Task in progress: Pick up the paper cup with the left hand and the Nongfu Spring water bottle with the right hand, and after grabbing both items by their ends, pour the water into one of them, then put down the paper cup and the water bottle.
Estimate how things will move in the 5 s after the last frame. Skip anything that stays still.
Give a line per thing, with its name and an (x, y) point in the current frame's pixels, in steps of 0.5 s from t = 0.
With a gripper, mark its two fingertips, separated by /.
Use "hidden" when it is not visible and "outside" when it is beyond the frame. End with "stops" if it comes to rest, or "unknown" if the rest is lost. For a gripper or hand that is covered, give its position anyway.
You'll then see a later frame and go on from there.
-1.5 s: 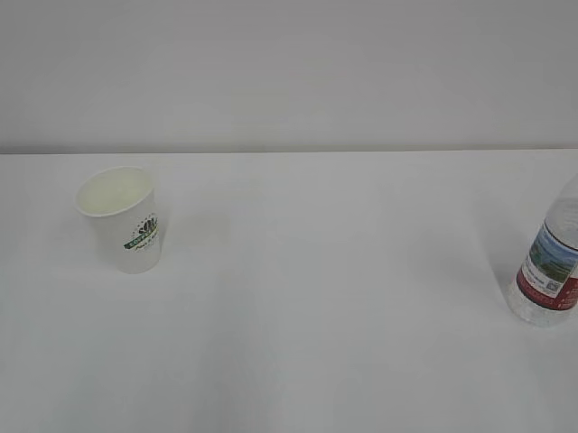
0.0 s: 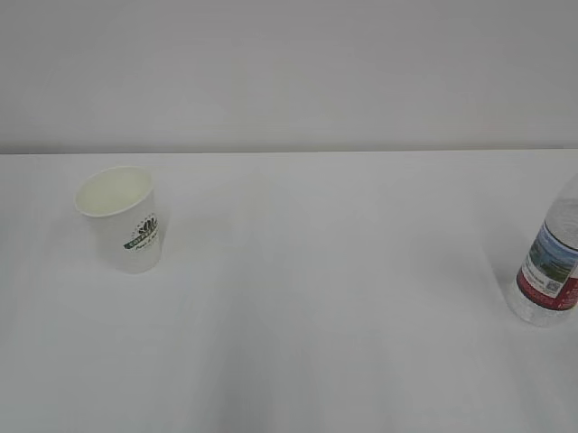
robot's left gripper: outside outside outside outside outside outside outside outside outside outside/(12, 200) (2, 205)/(48, 205)

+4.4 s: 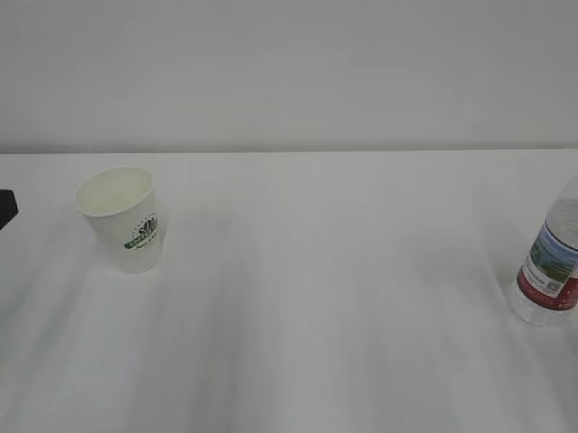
robot's left gripper: outside/(7, 198) outside/(36, 206) (12, 200)/(57, 202) (24, 198)/(68, 200) (44, 214)/(86, 219) (26, 250)/(69, 256) (38, 303)/(79, 310) (44, 309)/(83, 317) stops
robot's right gripper: outside outside outside outside (571, 278)/outside (571, 278)/outside (566, 280)/outside (558, 311)/outside (546, 304)/outside (530, 281)/outside (523, 261)/outside

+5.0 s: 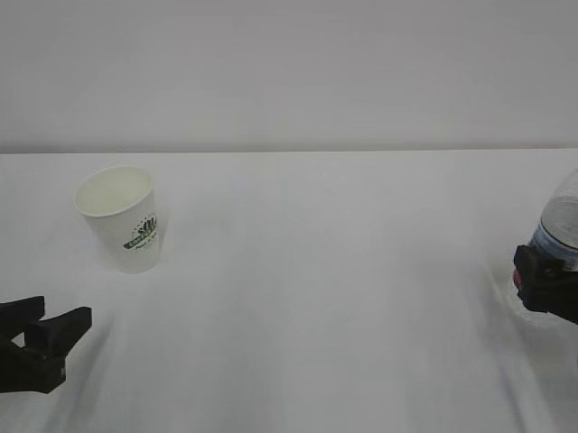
clear plastic water bottle: (552, 255) (551, 254) (551, 254) (552, 253) (554, 251) (552, 247) (547, 242) (547, 222) (554, 246) stops
robot's left gripper: (45, 309)/(83, 317) (45, 308)/(84, 316) (48, 301)/(86, 308) (48, 301)/(86, 308) (48, 301)/(86, 308) (49, 300)/(86, 308) (49, 300)/(86, 308) (49, 300)/(86, 308) (52, 291)/(91, 299) (65, 252)/(117, 261) (90, 251)/(139, 259)
robot's right gripper: (523, 261)/outside (511, 257)/(571, 262) (514, 249)/(573, 255) (520, 250)/(570, 254) (526, 249)/(566, 253) (527, 250)/(565, 252) (513, 246)/(550, 246) (511, 223)/(547, 221) (521, 250)/(558, 248) (521, 258)/(558, 255) (521, 252)/(558, 248)

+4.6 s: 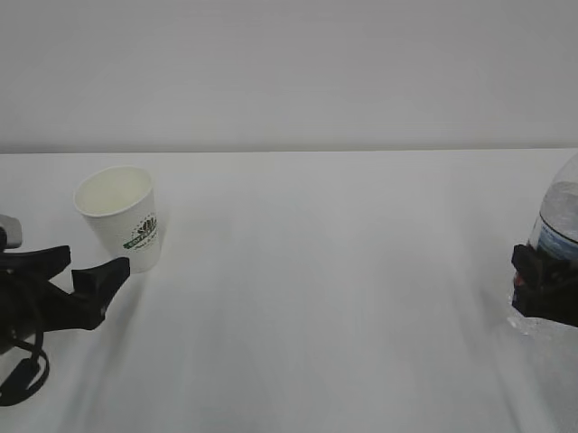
white paper cup: (122, 218) (122, 218) (122, 218) (122, 218) (125, 215) (129, 209) (132, 207) (130, 205) (128, 199) stops
robot's left gripper: (72, 259)/(123, 267) (90, 250)/(139, 257) (92, 264)/(141, 272) (94, 245)/(143, 251) (100, 238)/(148, 242) (110, 223)/(156, 226) (117, 223)/(164, 226) (114, 223)/(162, 226) (115, 209)/(163, 210) stops

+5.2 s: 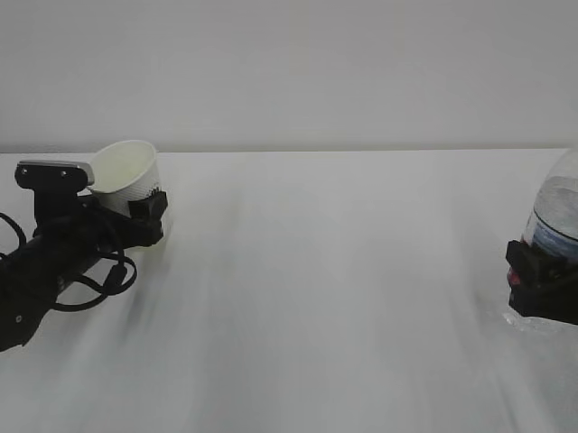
white paper cup: (130, 189) (164, 186) (193, 207) (221, 227) (270, 252) (299, 270) (324, 269) (347, 268) (352, 278) (354, 284) (360, 286)
clear plastic water bottle: (550, 247) (550, 247) (550, 247) (550, 247) (550, 247) (553, 247) (559, 245) (562, 222) (564, 195) (565, 183) (563, 180)
robot's left gripper: (121, 200)/(161, 201) (161, 190)/(195, 201) (197, 207)/(226, 221) (221, 226)/(244, 245) (281, 248)/(302, 275) (305, 272)/(325, 304) (319, 275)/(339, 309) (349, 267)/(372, 302) (353, 279)/(374, 314) (354, 284)/(375, 319) (357, 284)/(378, 319)
robot's right gripper: (515, 253)/(552, 249) (515, 253)/(552, 249) (515, 253)/(552, 249) (515, 253)/(552, 249) (515, 253)/(552, 249) (510, 254)/(546, 250) (535, 232)/(574, 228) (537, 216)/(576, 209) (535, 205)/(575, 193) (534, 216)/(573, 199) (535, 219)/(572, 196)

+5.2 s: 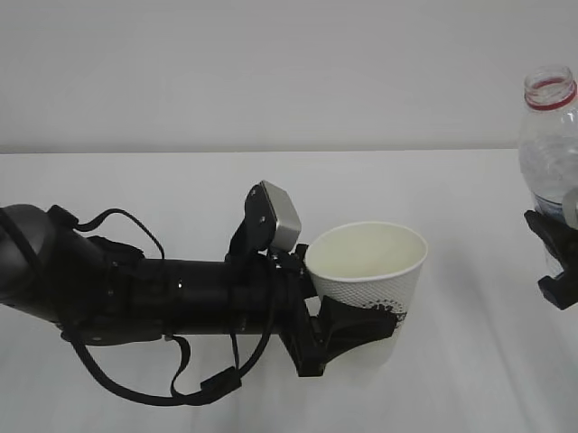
white paper cup: (365, 288) (375, 292) (394, 292) (409, 286) (414, 294) (414, 299) stops
clear plastic water bottle: (562, 180) (557, 184) (553, 186) (550, 192) (545, 197) (543, 199) (542, 200) (540, 200) (539, 201) stops
robot's left gripper: (364, 287)/(387, 322) (366, 288)/(389, 323) (393, 281)/(418, 317) (407, 288)/(434, 324) (409, 295)/(435, 333) stops
robot's right gripper: (535, 221)/(572, 195) (536, 224)/(568, 192) (537, 217)/(568, 183) (538, 218)/(566, 182) (542, 219)/(565, 180) (545, 218)/(566, 179) (546, 212)/(566, 171) (547, 212)/(565, 171) (548, 211)/(565, 170) stops

